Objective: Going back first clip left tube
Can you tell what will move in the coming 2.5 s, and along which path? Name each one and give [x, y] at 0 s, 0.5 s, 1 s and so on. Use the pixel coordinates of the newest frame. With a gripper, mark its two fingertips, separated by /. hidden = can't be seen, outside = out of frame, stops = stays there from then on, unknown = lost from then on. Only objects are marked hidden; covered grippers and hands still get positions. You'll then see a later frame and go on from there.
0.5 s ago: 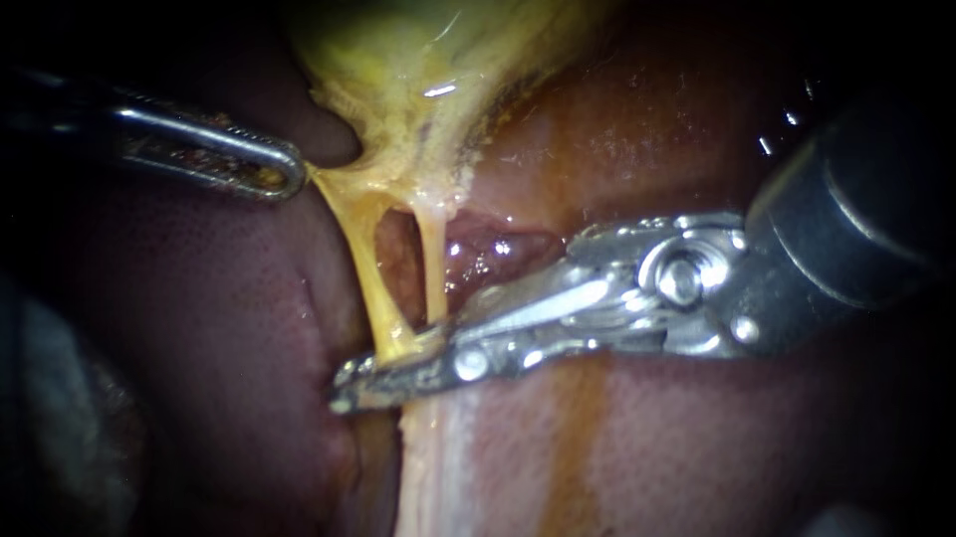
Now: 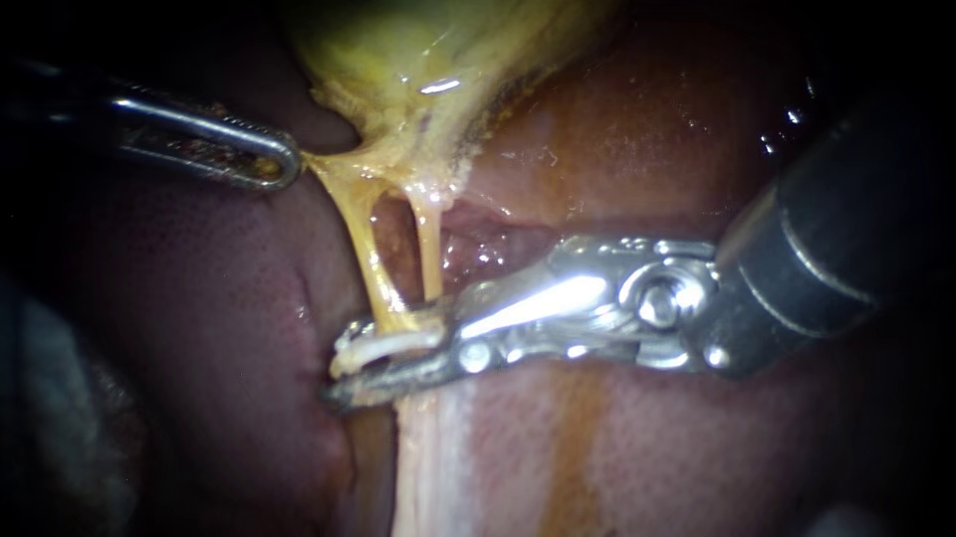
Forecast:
white surgical clip: [385, 349] [385, 337] [385, 334] [392, 340] [407, 361] [415, 373]
yellow-green gallbladder with tubes: [435, 98] [435, 97] [435, 97] [438, 102] [447, 117] [451, 124]
left gripper: [300, 158]/[296, 169] [301, 158]/[297, 169] [301, 159]/[296, 170] [315, 166]/[310, 177] [358, 192]/[352, 202] [379, 212]/[373, 222]
right gripper: [338, 340]/[324, 395] [375, 282]/[335, 358] [485, 267]/[468, 361] [563, 256]/[561, 360] [582, 256]/[581, 360] [586, 258]/[583, 362]

